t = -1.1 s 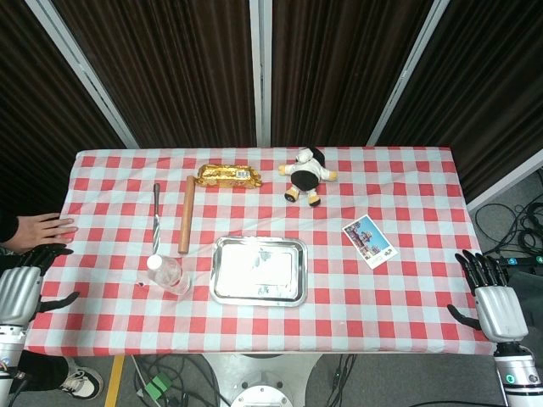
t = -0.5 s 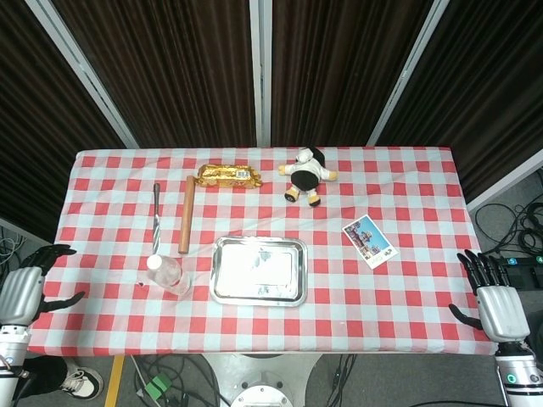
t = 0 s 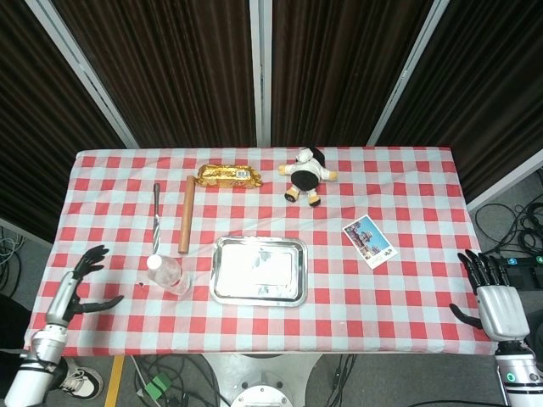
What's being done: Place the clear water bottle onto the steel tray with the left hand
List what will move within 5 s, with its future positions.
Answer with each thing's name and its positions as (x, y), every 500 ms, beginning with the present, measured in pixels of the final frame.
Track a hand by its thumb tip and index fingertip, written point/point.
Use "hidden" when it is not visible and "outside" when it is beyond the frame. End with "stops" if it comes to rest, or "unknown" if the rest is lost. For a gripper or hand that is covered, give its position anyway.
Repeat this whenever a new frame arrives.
clear water bottle: (169, 275) (169, 275) (169, 275) (167, 274) (164, 272) (162, 235) (154, 239) (158, 237) (170, 229) (185, 239) (183, 238)
left robot hand: (123, 297)/(109, 250) (157, 295)/(147, 248) (174, 292)/(168, 246) (177, 287)/(171, 249) (174, 281)/(167, 253) (174, 246)/(168, 220) (165, 248)/(157, 221) (168, 246)/(161, 219) (179, 240)/(173, 212) (194, 253)/(191, 223) (193, 250)/(188, 222)

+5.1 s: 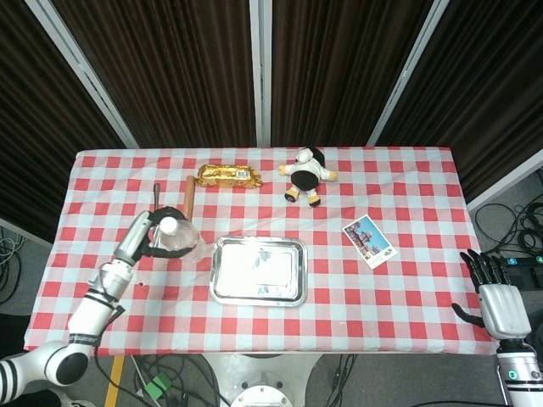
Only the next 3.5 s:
clear water bottle: (182, 237) (237, 260) (238, 268) (241, 266) stops
left robot hand: (193, 248)/(187, 220) (245, 270)/(241, 241) (247, 274)/(242, 247) (243, 266)/(238, 224) (220, 243)/(211, 190) (153, 237)/(141, 185) (77, 295)/(80, 250) (57, 316)/(63, 272)

